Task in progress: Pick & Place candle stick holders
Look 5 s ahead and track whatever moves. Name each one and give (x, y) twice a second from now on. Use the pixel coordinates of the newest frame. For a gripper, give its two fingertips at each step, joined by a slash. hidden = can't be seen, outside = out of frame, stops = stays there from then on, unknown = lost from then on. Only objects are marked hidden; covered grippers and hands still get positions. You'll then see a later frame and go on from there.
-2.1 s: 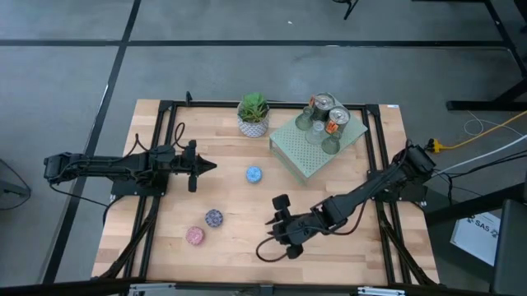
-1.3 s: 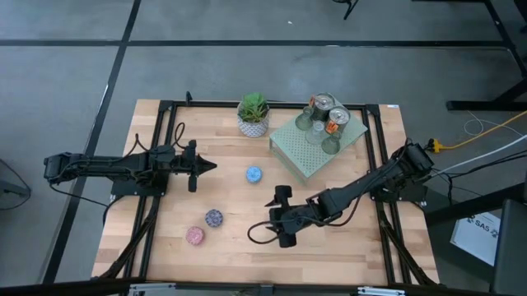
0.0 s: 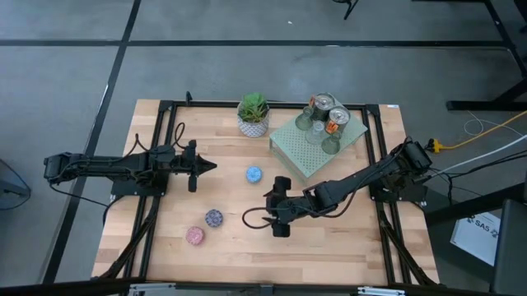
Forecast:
robot's right gripper: (264, 216)/(265, 196) (265, 224)/(265, 203) (269, 235)/(269, 214) (280, 243)/(285, 223) (272, 254)/(276, 235) (259, 218)/(270, 203) (253, 203)/(263, 188) (250, 192)/(261, 178) (249, 187)/(261, 174) (248, 182)/(261, 169) (249, 179)/(261, 166)

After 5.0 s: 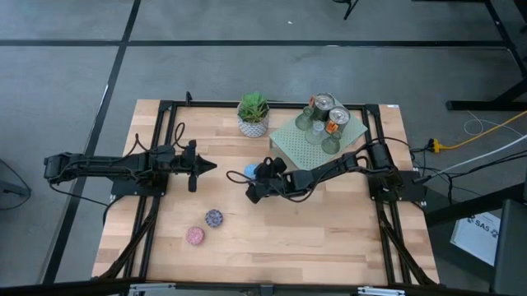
light blue candle holder: (252, 172) (251, 172) (250, 173) (248, 177) (244, 184) stops
robot's right gripper: (249, 179)/(261, 166) (246, 178)/(258, 165) (246, 178)/(257, 165) (249, 176)/(256, 167) (250, 195)/(255, 185) (257, 226)/(259, 215) (252, 226)/(256, 210) (248, 210)/(254, 192) (245, 197)/(251, 179) (241, 194)/(246, 175) (240, 196)/(244, 178)

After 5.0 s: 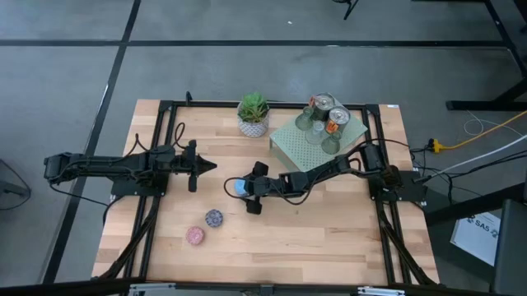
light blue candle holder: (242, 187) (242, 191) (239, 201) (236, 214) (241, 209) (262, 174) (287, 146) (293, 135) stops
robot's right gripper: (240, 196)/(244, 178) (240, 196)/(243, 183) (240, 206)/(244, 193) (232, 221)/(235, 206) (238, 218)/(240, 201) (260, 180)/(266, 162) (285, 150)/(296, 136) (287, 138)/(300, 129) stops

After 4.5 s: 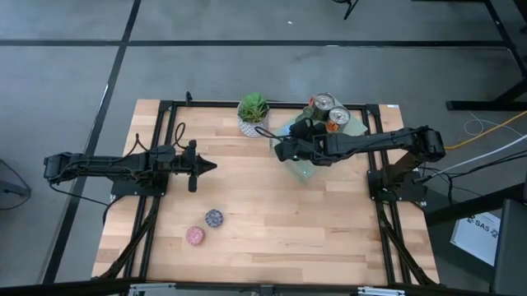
light blue candle holder: (291, 135) (290, 135) (289, 136) (283, 139) (284, 139) (284, 139) (284, 139) (284, 139) (284, 138) (282, 136) (280, 136)
robot's right gripper: (286, 136)/(298, 129) (285, 136)/(299, 129) (282, 138)/(296, 130) (279, 147)/(293, 135) (295, 224)/(296, 205) (309, 258)/(303, 237) (313, 254)/(306, 235) (323, 230)/(316, 212) (317, 206)/(312, 189) (317, 200)/(310, 183) (321, 206)/(312, 190)

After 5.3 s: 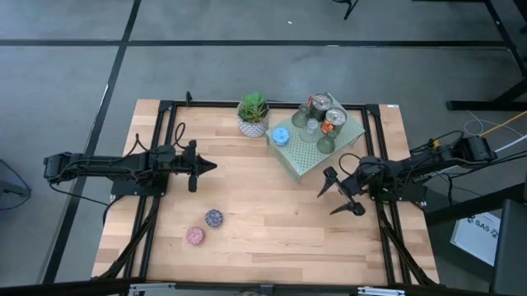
robot's left gripper: (218, 166)/(218, 166) (218, 166)/(218, 166) (218, 166)/(218, 166) (217, 167)/(217, 168) (217, 167)/(217, 168) (218, 160)/(218, 160) (218, 154)/(218, 155) (220, 154)/(220, 163) (230, 167)/(229, 179) (220, 192)/(220, 203) (219, 204)/(220, 218)

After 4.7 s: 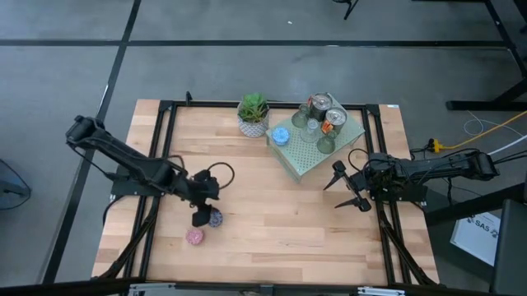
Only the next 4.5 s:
navy patterned candle holder: (214, 218) (214, 218) (216, 221) (216, 220) (225, 211) (237, 200) (255, 186) (274, 172) (290, 157) (293, 151)
robot's left gripper: (219, 200)/(219, 210) (217, 207)/(218, 222) (218, 212)/(216, 229) (220, 210)/(216, 226) (226, 204)/(223, 219) (239, 193)/(237, 208) (256, 177)/(255, 193) (275, 164)/(275, 180) (292, 147)/(293, 164) (294, 141)/(295, 157)

